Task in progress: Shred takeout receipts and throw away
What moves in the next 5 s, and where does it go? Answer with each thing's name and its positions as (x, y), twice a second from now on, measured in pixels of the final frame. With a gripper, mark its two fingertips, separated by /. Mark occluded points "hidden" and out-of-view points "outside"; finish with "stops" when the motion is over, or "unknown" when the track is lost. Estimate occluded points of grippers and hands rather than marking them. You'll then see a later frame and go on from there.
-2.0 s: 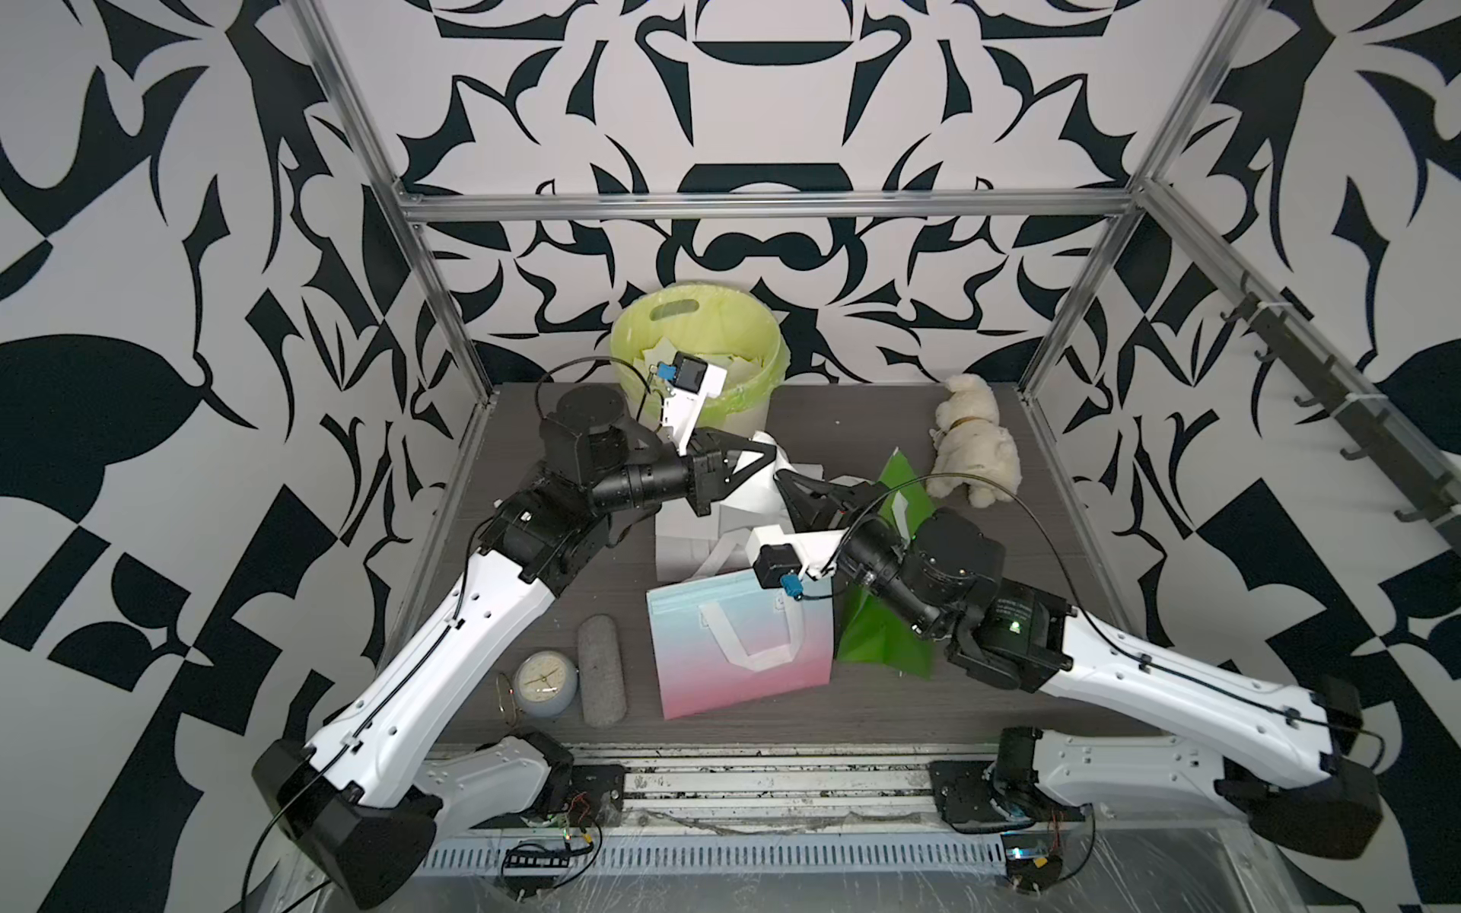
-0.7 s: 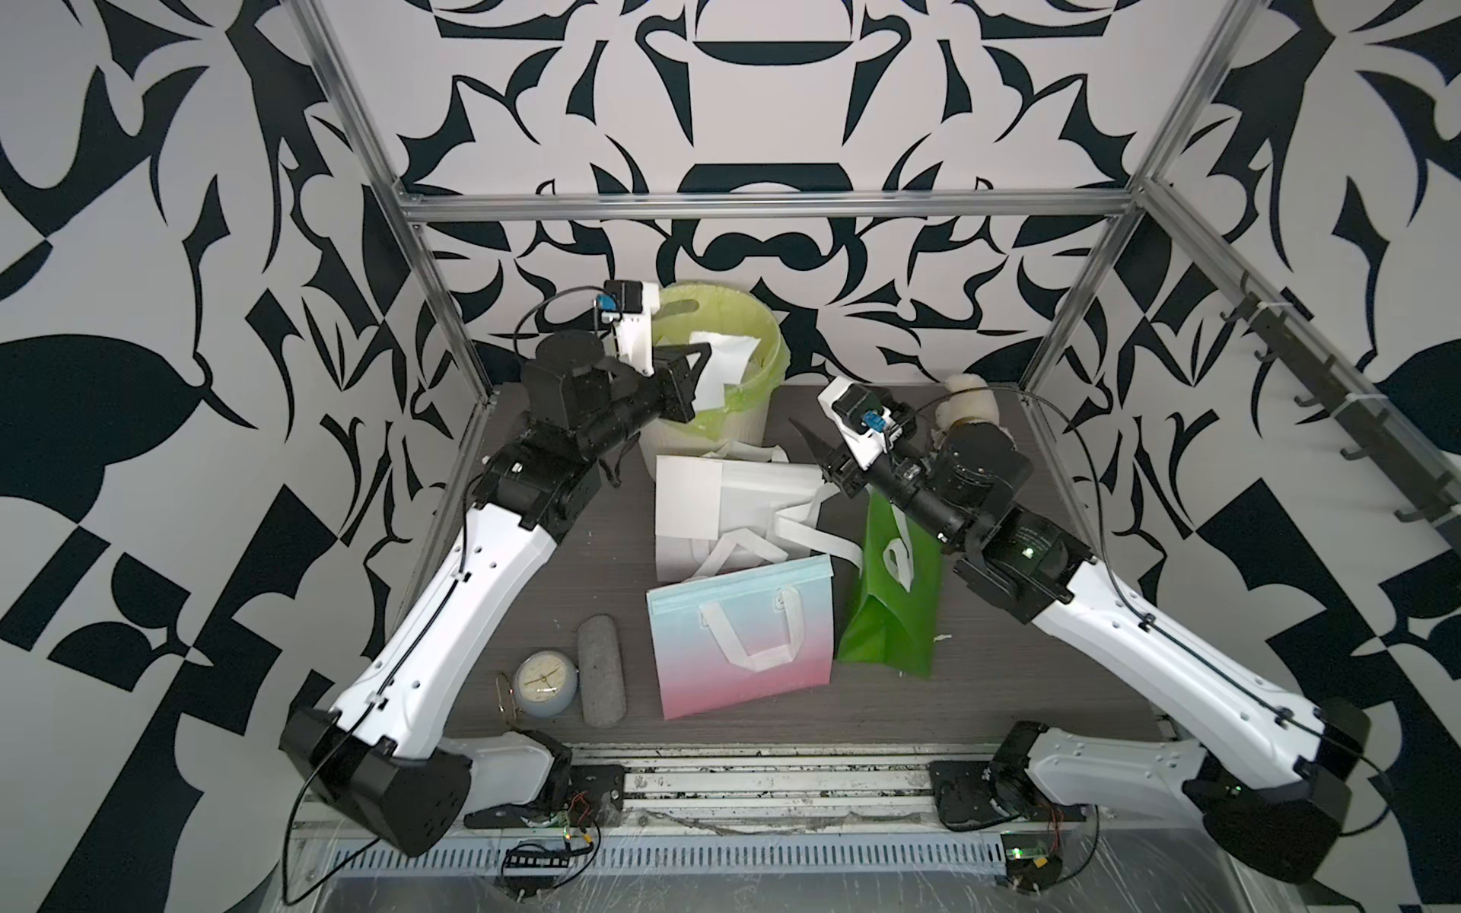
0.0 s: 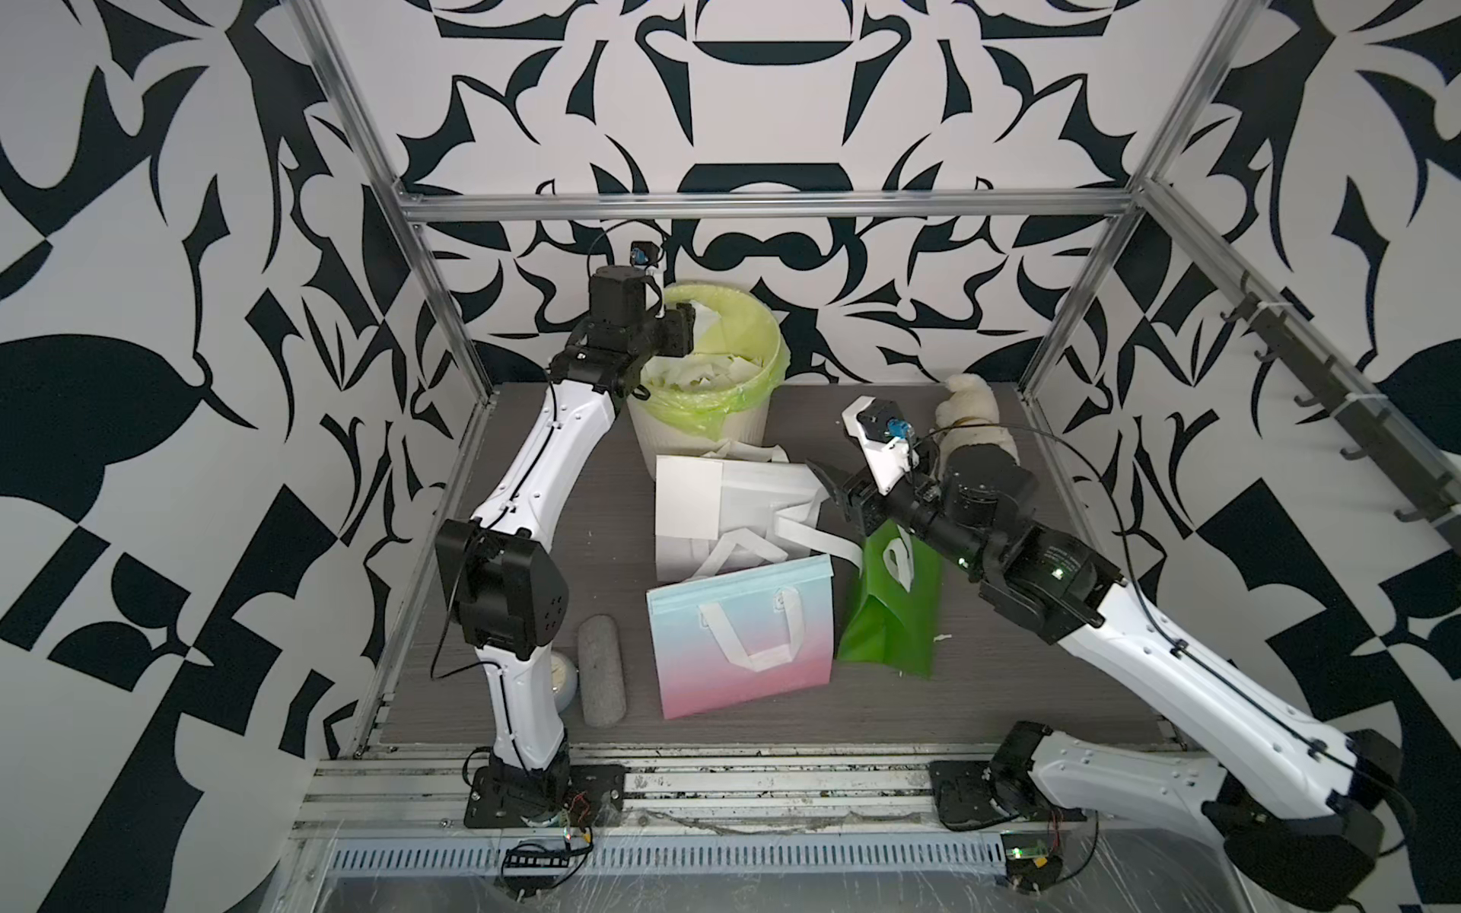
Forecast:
torn white paper receipt: (696, 326) (702, 344) (709, 362) stops
robot's left gripper: (661, 311)/(696, 314) (666, 313)/(669, 314) (665, 329)/(686, 335) (647, 332)/(668, 326) (624, 364)/(651, 350) (636, 516)/(666, 506) (649, 509)/(679, 503) (667, 504)/(693, 503) (671, 498)/(694, 499) (678, 489)/(697, 488) (687, 483)/(694, 481)
robot's right gripper: (810, 458)/(842, 430) (786, 477)/(814, 452) (785, 474)/(813, 449) (785, 474)/(812, 449) (764, 478)/(787, 454) (744, 479)/(770, 450) (740, 476)/(764, 445) (741, 476)/(763, 448) (741, 471)/(763, 445) (734, 470)/(756, 443) (740, 463)/(750, 451)

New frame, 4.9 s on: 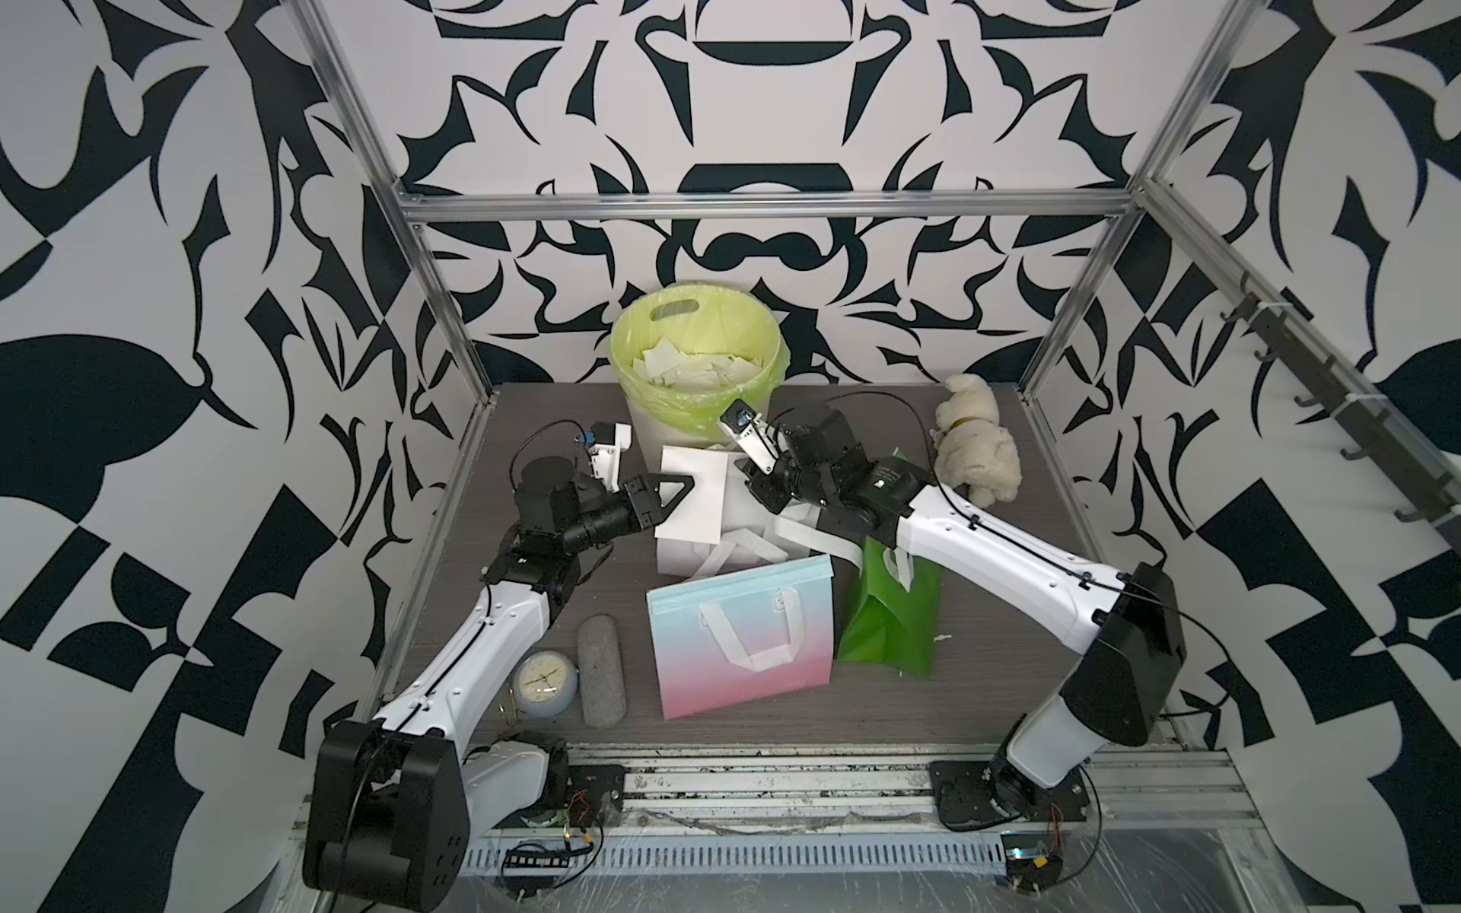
rectangular white paper receipt: (692, 493) (690, 496) (690, 497) (691, 488) (688, 451) (689, 433) (719, 464) (743, 487) (767, 511) (783, 529) (790, 539)
robot's left gripper: (686, 484)/(695, 481) (692, 480)/(692, 480) (689, 470)/(689, 470) (689, 461)/(689, 461) (685, 429)/(685, 429) (677, 416)/(677, 416) (726, 475)/(726, 475) (775, 531)/(775, 531) (780, 534)/(780, 534) (766, 508)/(774, 548) (767, 523)/(770, 537)
robot's right gripper: (739, 463)/(750, 450) (744, 457)/(744, 457) (742, 459)/(743, 458) (740, 456)/(740, 456) (746, 452)/(746, 452) (755, 456)/(770, 440) (797, 490)/(823, 437) (796, 520)/(805, 483) (797, 522)/(797, 522) (814, 533)/(814, 533) (813, 539)/(814, 538)

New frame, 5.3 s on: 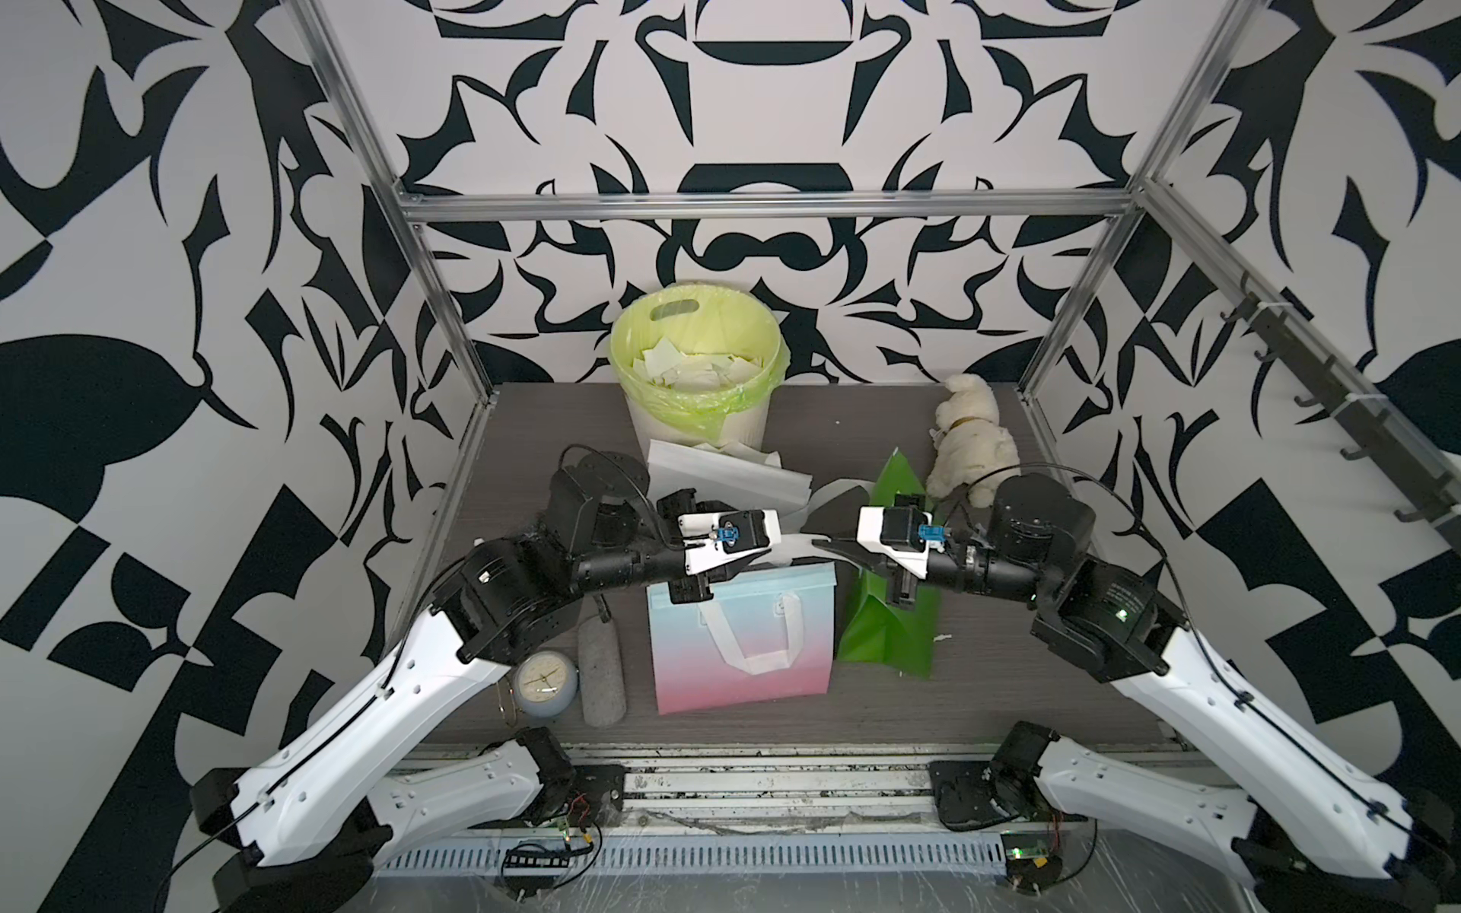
rectangular white paper receipt: (794, 546) (791, 544) (791, 542) (792, 541) (792, 541) (793, 535) (812, 552) (824, 522) (827, 418) (812, 355) (785, 346)
robot's left gripper: (765, 521)/(770, 547) (761, 533)/(761, 533) (769, 536)/(769, 536) (767, 538)/(767, 538) (768, 539)/(768, 539) (770, 548)/(770, 548) (739, 496)/(739, 496) (697, 392)/(697, 392) (701, 363)/(701, 363) (700, 349)/(700, 349) (704, 347)/(703, 347)
robot's right gripper: (814, 538)/(814, 537) (814, 538)/(814, 537) (791, 565)/(796, 516) (774, 555)/(775, 539) (773, 540)/(774, 538) (779, 548)/(779, 548) (783, 573)/(783, 572) (801, 549)/(801, 548) (859, 402)/(859, 401) (849, 350)/(849, 350) (824, 339)/(824, 339)

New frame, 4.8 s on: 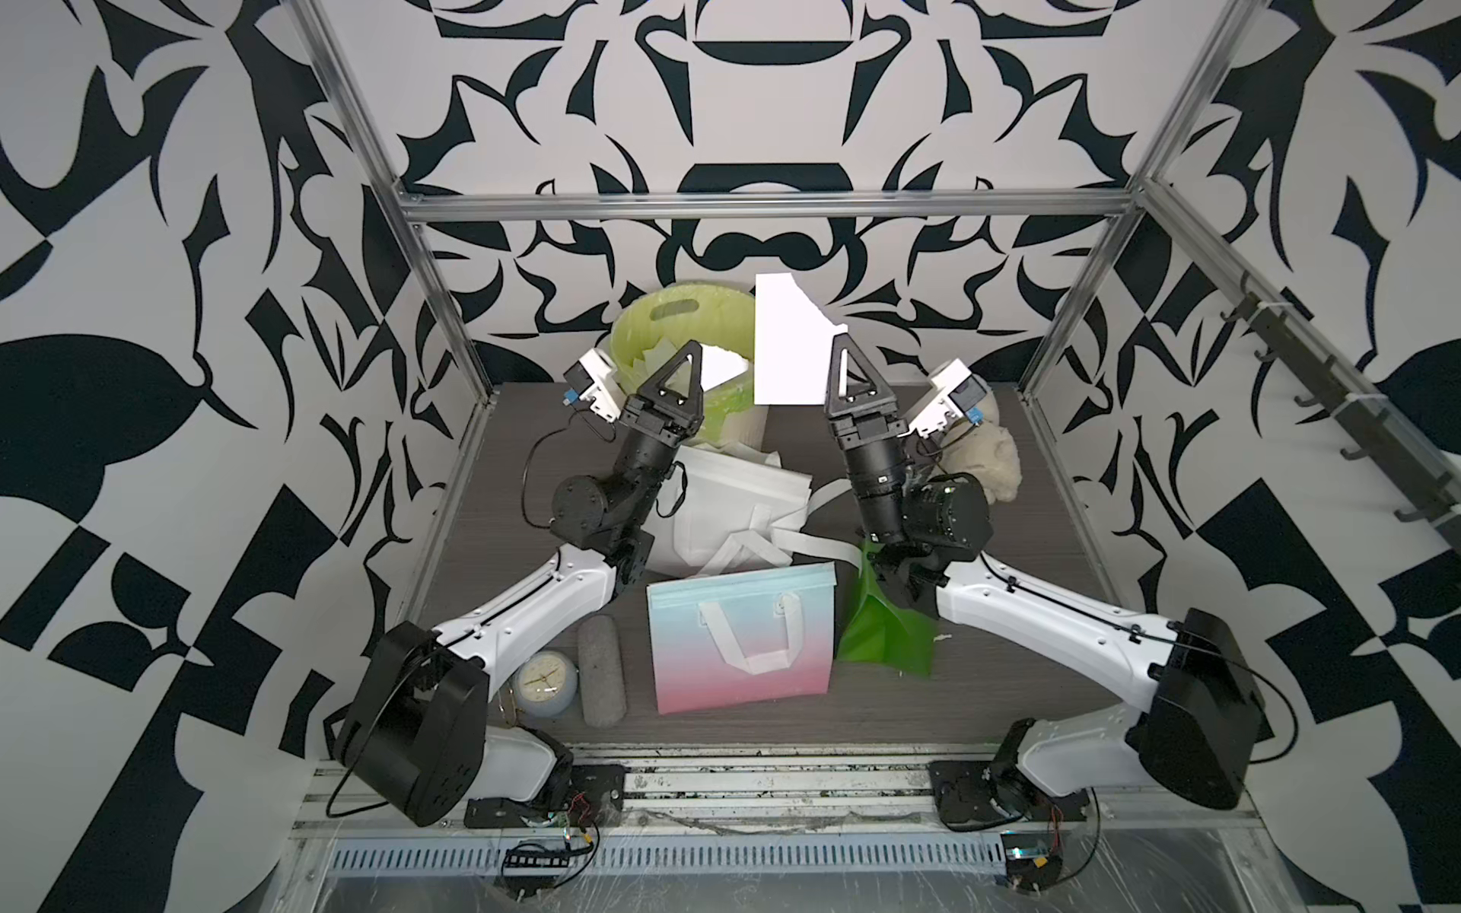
rectangular white paper receipt: (794, 342) (770, 351) (755, 355) (753, 355) (756, 354) (759, 355) (760, 359) (759, 361) (750, 366) (741, 383) (759, 406)
robot's left gripper: (696, 345)/(696, 345) (708, 347)/(707, 346) (713, 344)/(711, 343) (713, 344)/(712, 344) (714, 344)/(713, 344) (718, 344)/(716, 343) (718, 344)/(717, 344) (718, 344)/(717, 344) (718, 338)/(716, 338) (722, 342)/(722, 342) (767, 370)/(767, 370)
robot's right gripper: (841, 339)/(841, 339) (810, 340)/(810, 340) (800, 342)/(800, 342) (794, 346)/(794, 346) (802, 342)/(802, 342) (802, 342)/(802, 342) (801, 346)/(801, 346) (800, 348)/(800, 348) (794, 351)/(794, 351) (773, 374)/(774, 373) (809, 445)/(840, 405)

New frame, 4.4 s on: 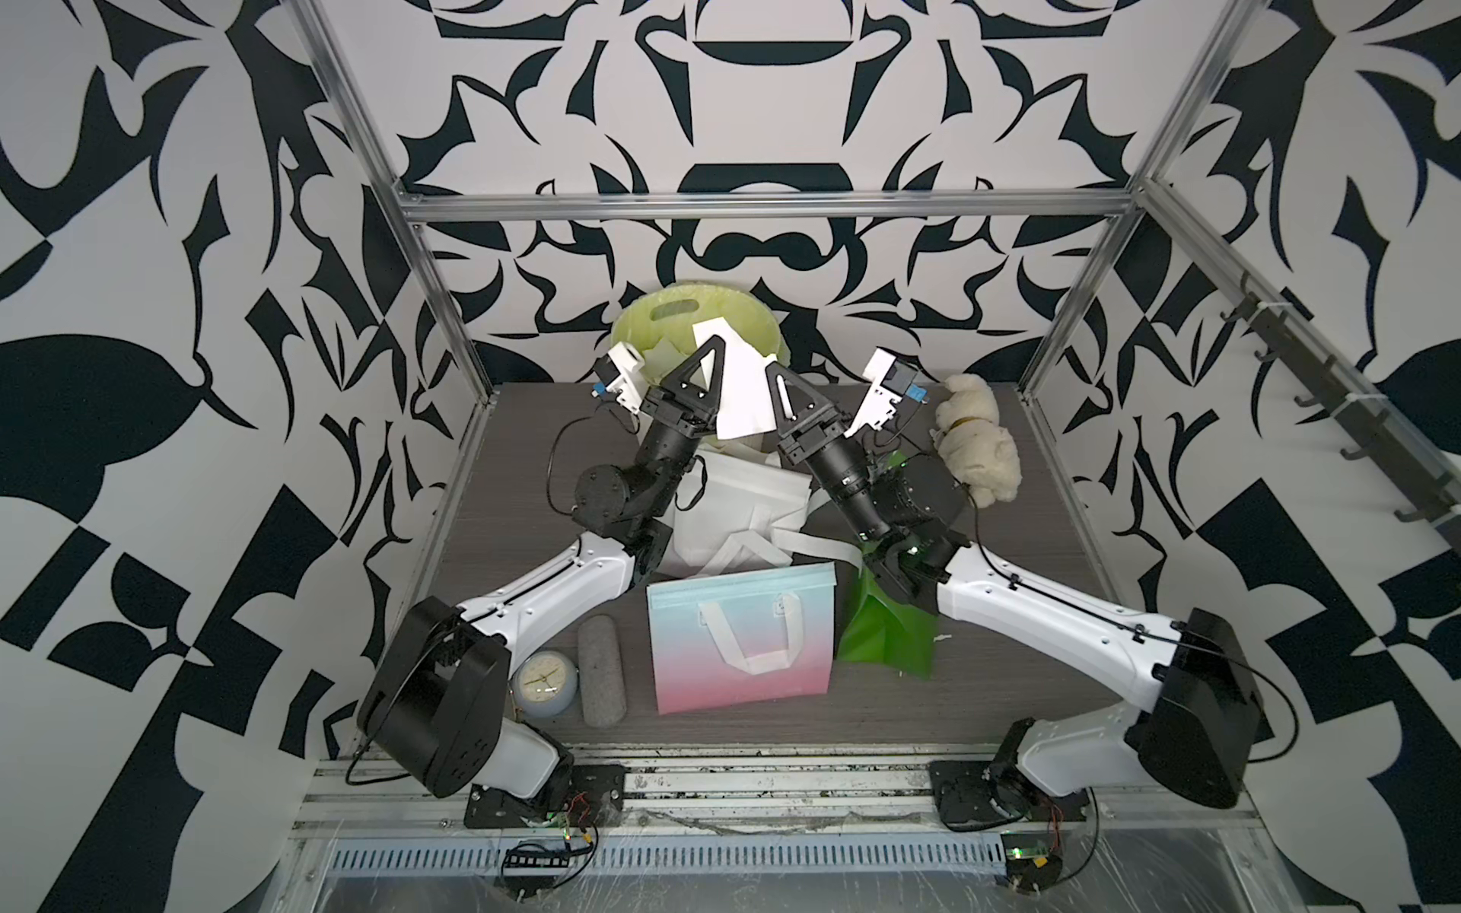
rectangular white paper receipt: (737, 379) (755, 402) (773, 425) (791, 442) (785, 431) (767, 396) (770, 415) (784, 428) (796, 425) (791, 419) (765, 403)
robot's left gripper: (719, 339)/(719, 339) (755, 363)/(755, 363) (800, 413)/(800, 413) (810, 419)/(810, 419) (811, 398)/(811, 398) (776, 360)/(776, 360) (782, 381)/(782, 381) (805, 406)/(805, 406) (813, 404)/(813, 404) (811, 387)/(811, 387) (768, 357)/(768, 357)
robot's right gripper: (772, 367)/(772, 367) (802, 437)/(831, 403) (794, 466)/(813, 433) (800, 450)/(800, 450) (791, 450)/(791, 450) (739, 523)/(739, 522) (814, 415)/(851, 380) (780, 433)/(799, 410) (769, 468)/(782, 437) (755, 458)/(756, 457) (734, 479)/(735, 479)

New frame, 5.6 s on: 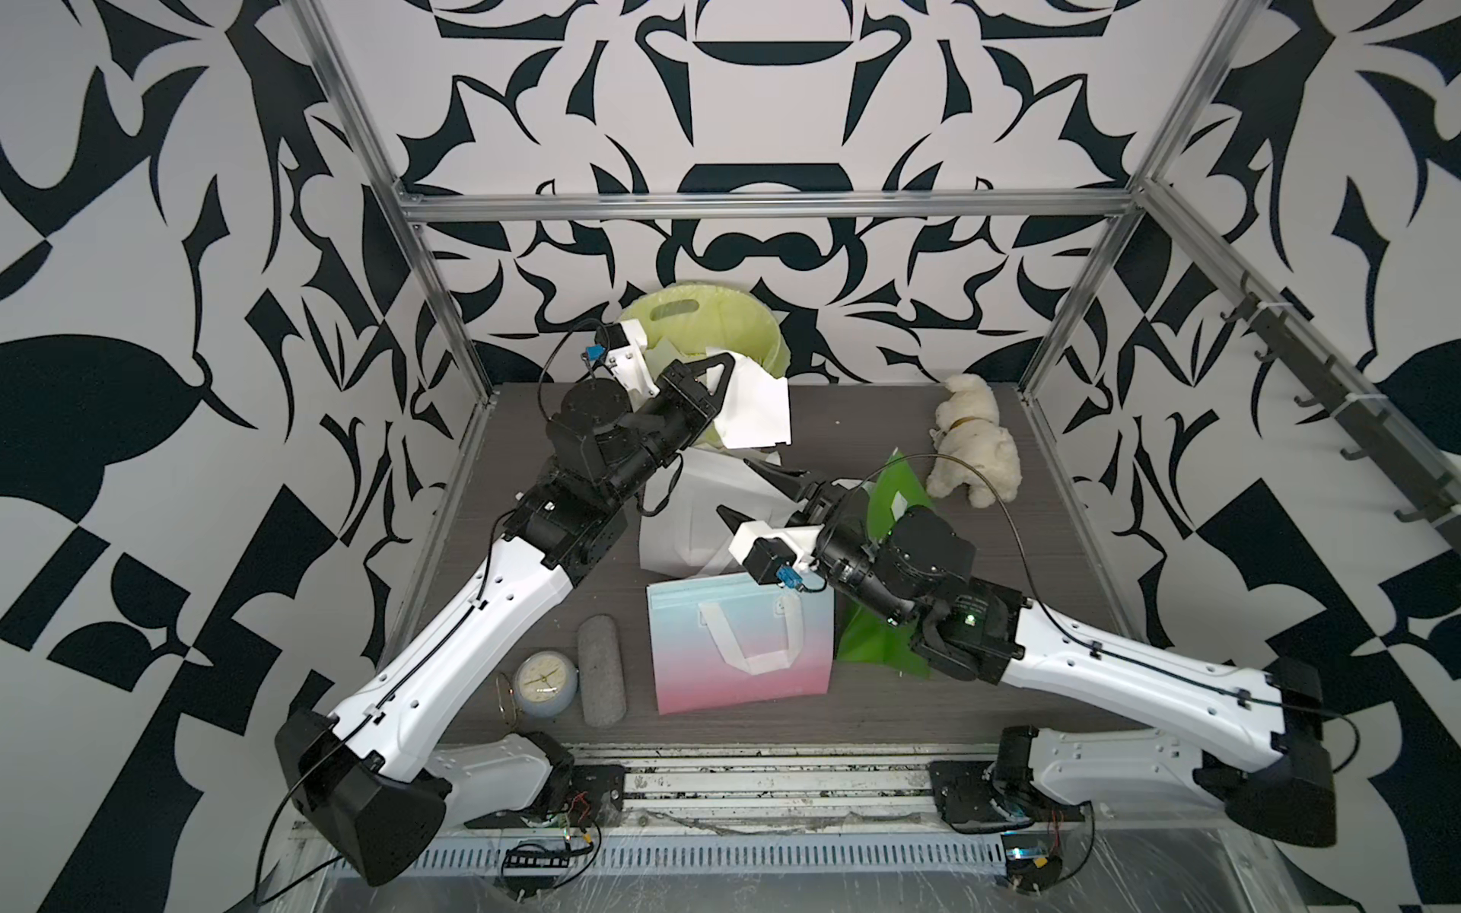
rectangular white paper receipt: (751, 402) (742, 406) (739, 401) (744, 390) (708, 356) (665, 344) (680, 370) stops
robot's left gripper: (730, 356)/(730, 356) (722, 366)/(722, 366) (724, 365)/(724, 365) (733, 368)/(733, 368) (722, 354)/(722, 354) (662, 322)/(662, 322) (646, 316)/(677, 292) (676, 306)/(677, 305) (692, 322)/(710, 314) (684, 305)/(698, 288) (694, 299)/(701, 272)
robot's right gripper: (724, 503)/(748, 459) (713, 456)/(729, 430) (717, 425)/(718, 424) (760, 382)/(760, 382) (817, 326)/(817, 326) (735, 346)/(735, 346) (712, 353)/(742, 349) (726, 345)/(735, 344) (738, 333)/(755, 328) (725, 340)/(743, 335) (716, 339)/(733, 333)

